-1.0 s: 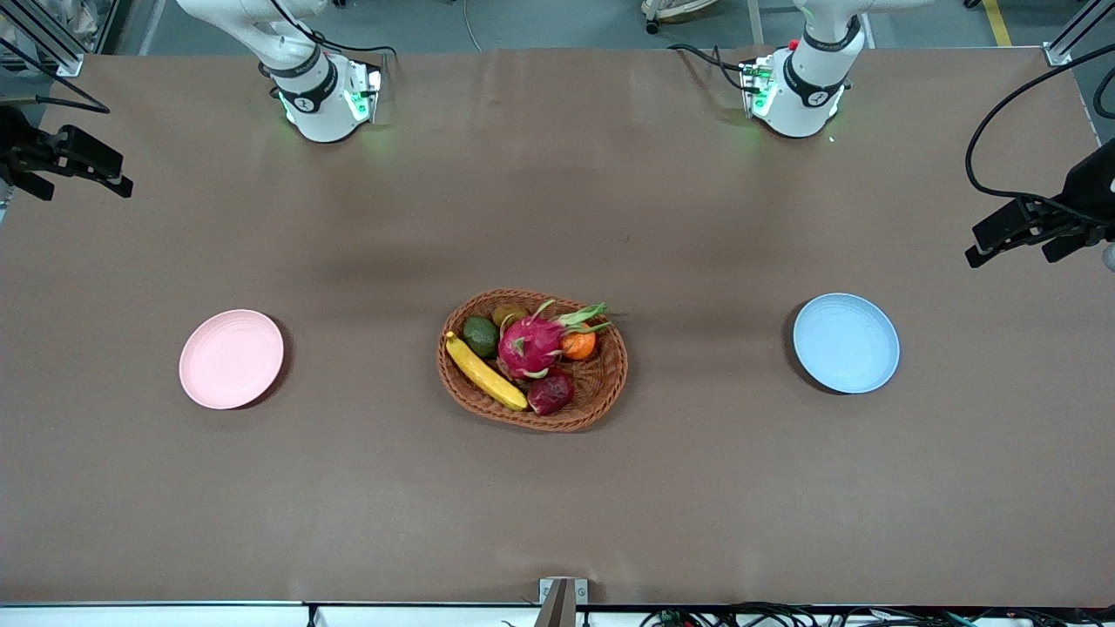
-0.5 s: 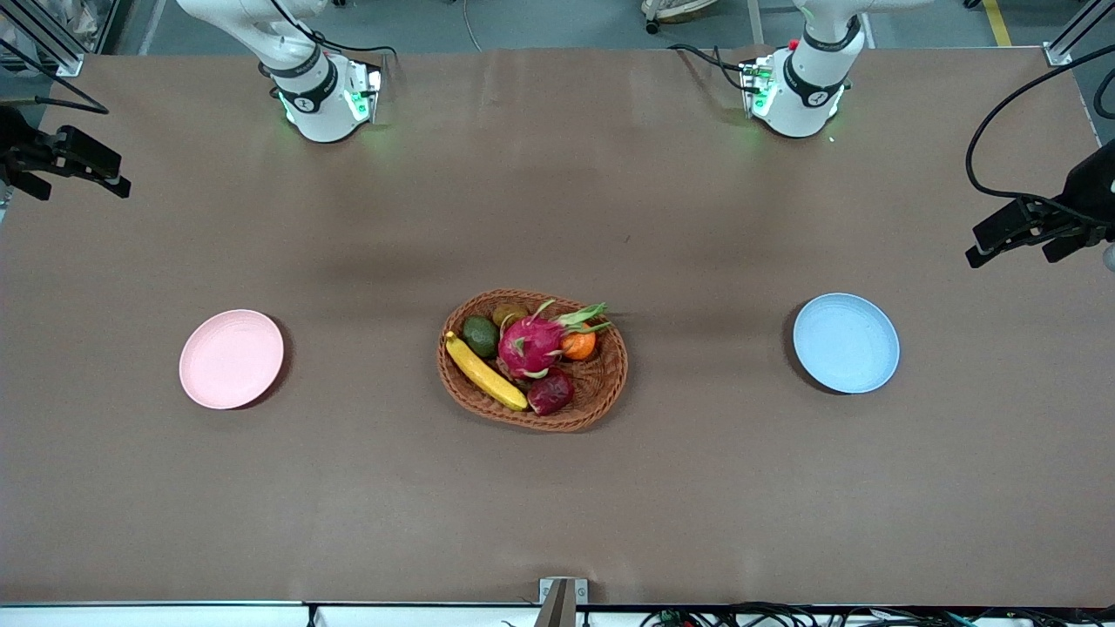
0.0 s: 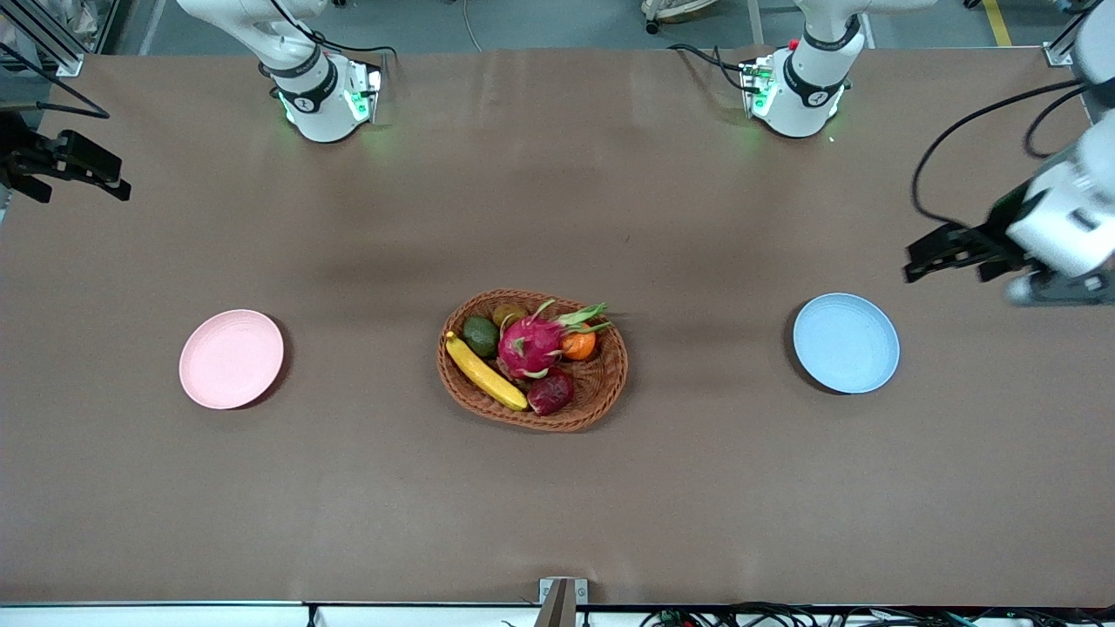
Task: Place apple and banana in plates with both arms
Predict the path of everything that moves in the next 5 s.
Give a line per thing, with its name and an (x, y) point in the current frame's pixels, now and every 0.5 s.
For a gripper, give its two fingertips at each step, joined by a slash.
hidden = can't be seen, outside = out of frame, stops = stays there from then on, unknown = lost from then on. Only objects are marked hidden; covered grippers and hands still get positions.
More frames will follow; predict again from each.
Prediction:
yellow banana: (484, 374) (484, 374) (484, 374) (484, 374) (484, 374) (484, 374) (484, 376) (478, 377) (429, 373) (331, 367) (253, 364)
dark red apple: (551, 392) (551, 392) (551, 392) (551, 392) (551, 392) (551, 392) (550, 392) (547, 393) (589, 392) (692, 388) (807, 366)
robot's left gripper: (907, 277)/(975, 276) (726, 342)/(784, 335) (618, 384)/(667, 369) (557, 408)/(599, 390) (548, 410)/(588, 392) (540, 402)/(580, 386) (533, 402)/(570, 388) (531, 405)/(564, 391) (545, 411)/(581, 395) (658, 413)/(696, 395) (807, 373)/(846, 360)
robot's right gripper: (53, 197)/(126, 194) (93, 274)/(157, 275) (202, 304)/(251, 327) (369, 317)/(407, 349) (419, 328)/(453, 358) (438, 332)/(460, 351) (446, 333)/(461, 345) (443, 337)/(449, 341) (416, 325)/(422, 330) (288, 335)/(294, 339) (192, 341)/(198, 343)

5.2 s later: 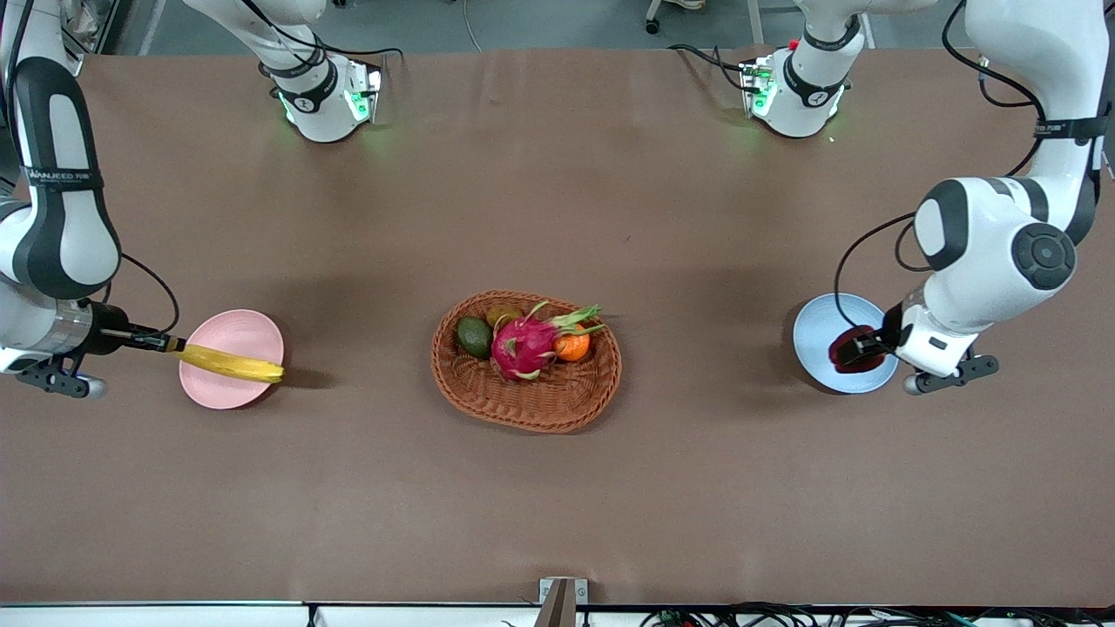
yellow banana: (228, 364) (220, 365) (213, 366) (216, 366) (209, 369) stops
robot's left gripper: (843, 362)/(881, 350) (852, 358)/(888, 346) (841, 359)/(876, 348) (843, 359)/(885, 346) (887, 334)/(937, 323) (962, 283)/(1027, 278) (1004, 260)/(1077, 255) (991, 242)/(1064, 242) stops
robot's right gripper: (175, 343)/(181, 344) (159, 344)/(165, 345) (162, 344)/(168, 346) (163, 343)/(179, 347) (138, 333)/(180, 341) (100, 325)/(154, 326) (56, 316)/(116, 316) (91, 313)/(152, 315) (70, 262)/(133, 274) (59, 225)/(126, 238) (37, 216)/(107, 227)

